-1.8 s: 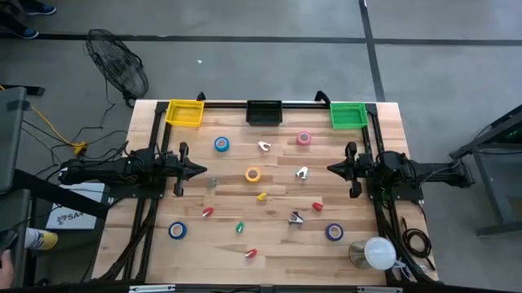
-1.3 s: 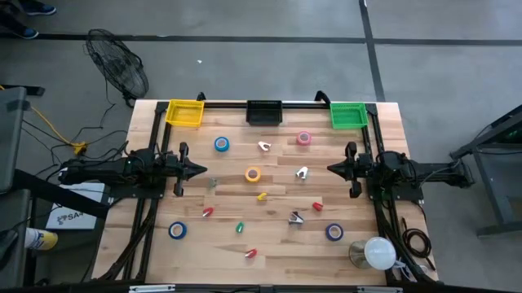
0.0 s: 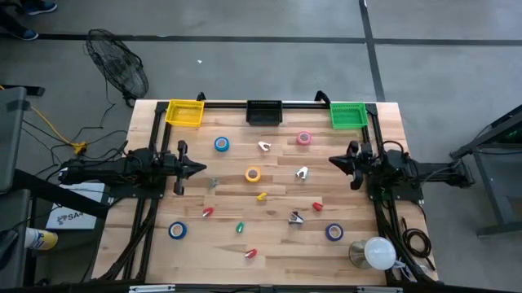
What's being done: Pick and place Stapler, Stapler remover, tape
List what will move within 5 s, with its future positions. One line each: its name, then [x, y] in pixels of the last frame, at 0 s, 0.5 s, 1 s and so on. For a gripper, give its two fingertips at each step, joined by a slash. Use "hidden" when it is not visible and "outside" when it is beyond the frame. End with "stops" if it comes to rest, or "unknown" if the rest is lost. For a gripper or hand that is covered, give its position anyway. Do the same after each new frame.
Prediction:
robot's right gripper: [329, 159]/[329, 159] [330, 154]/[330, 154] [318, 179]/[318, 179] [321, 207]/[321, 207] [329, 227]/[329, 227] [328, 226]/[330, 225] [324, 230]/[330, 227] [326, 243]/[332, 240] [326, 245]/[332, 241] [325, 236]/[331, 232] [324, 236]/[330, 232]

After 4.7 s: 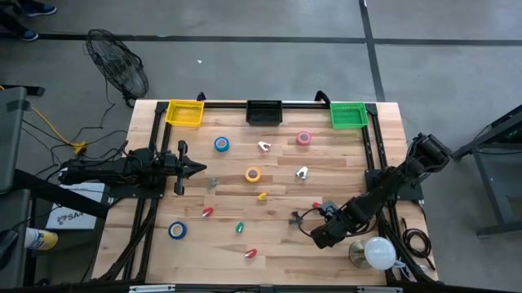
robot's right gripper: [326, 236]/[332, 232] [325, 239]/[331, 235] [325, 238]/[330, 235] [328, 235]/[329, 234] [333, 195]/[335, 194] [334, 147]/[336, 146] [335, 113]/[337, 113] [337, 105]/[339, 105] [335, 105]/[336, 106] [341, 112]/[342, 113] [339, 113]/[341, 114]

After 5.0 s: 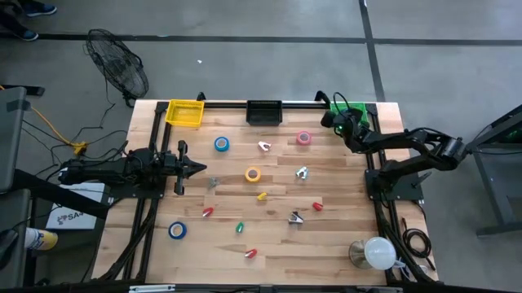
robot's right gripper: [339, 113]/[341, 114] [338, 113]/[342, 114] [335, 114]/[340, 115] [334, 114]/[340, 115] [332, 114]/[341, 116] [329, 113]/[338, 114] [332, 115]/[341, 116] [322, 116]/[331, 116] [304, 127]/[310, 122] [302, 139]/[308, 132] [300, 143]/[304, 136]

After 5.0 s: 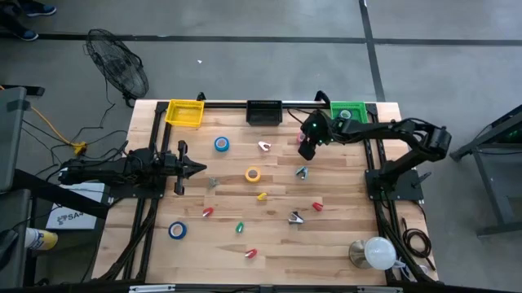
robot's right gripper: [300, 143]/[304, 136] [300, 143]/[304, 135] [301, 144]/[305, 136] [300, 148]/[305, 140] [298, 146]/[302, 138] [299, 148]/[302, 142] [308, 136]/[308, 135] [330, 118]/[332, 117] [342, 115]/[343, 115] [342, 114]/[344, 114] [338, 116]/[343, 115]

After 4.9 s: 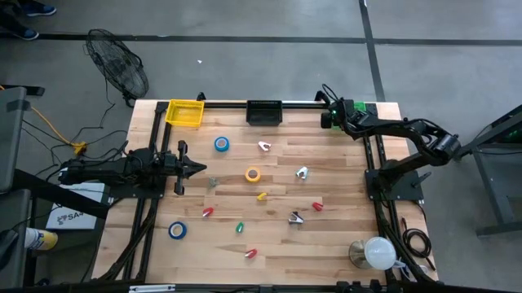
robot's right gripper: [338, 116]/[342, 115] [336, 114]/[343, 114] [335, 113]/[343, 112] [331, 110]/[338, 109] [315, 111]/[322, 108] [285, 133]/[288, 127] [270, 155]/[271, 147] [254, 170]/[254, 161] [252, 183]/[251, 173] [254, 186]/[253, 176] [257, 181]/[257, 177]

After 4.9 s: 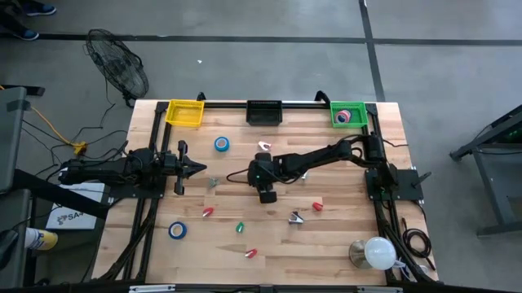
robot's right gripper: [256, 183]/[256, 178] [274, 164]/[275, 162] [308, 135]/[309, 134] [322, 124]/[324, 123] [339, 124]/[341, 123] [347, 118]/[349, 118] [352, 111]/[354, 112] [353, 111]/[355, 111] [351, 111]/[356, 112] [349, 110]/[357, 112] [327, 116]/[335, 115]

